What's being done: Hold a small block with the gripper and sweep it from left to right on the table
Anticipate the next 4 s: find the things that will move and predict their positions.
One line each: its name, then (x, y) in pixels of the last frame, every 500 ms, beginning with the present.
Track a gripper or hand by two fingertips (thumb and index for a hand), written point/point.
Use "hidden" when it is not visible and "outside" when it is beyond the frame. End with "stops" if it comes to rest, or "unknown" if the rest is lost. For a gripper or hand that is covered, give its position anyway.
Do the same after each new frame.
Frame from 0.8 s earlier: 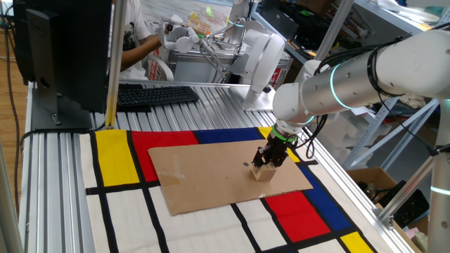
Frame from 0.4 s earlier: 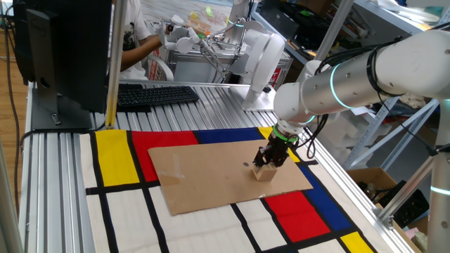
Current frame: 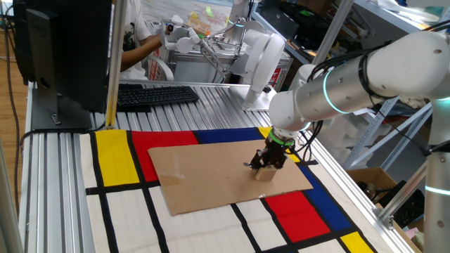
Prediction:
operator's hand: (168, 30)/(172, 27) (168, 30)/(172, 27) (168, 30)/(172, 27) (169, 27)/(173, 24) (171, 23)/(175, 20) (173, 19)/(178, 15) (176, 18)/(181, 13) stops
gripper: (256, 174)/(269, 174) (252, 174)/(273, 174) (252, 174)/(274, 173) (254, 171)/(276, 170) (256, 167)/(279, 167) (262, 164)/(283, 164) (269, 163)/(285, 163) (273, 163)/(283, 163) (280, 164)/(281, 164)

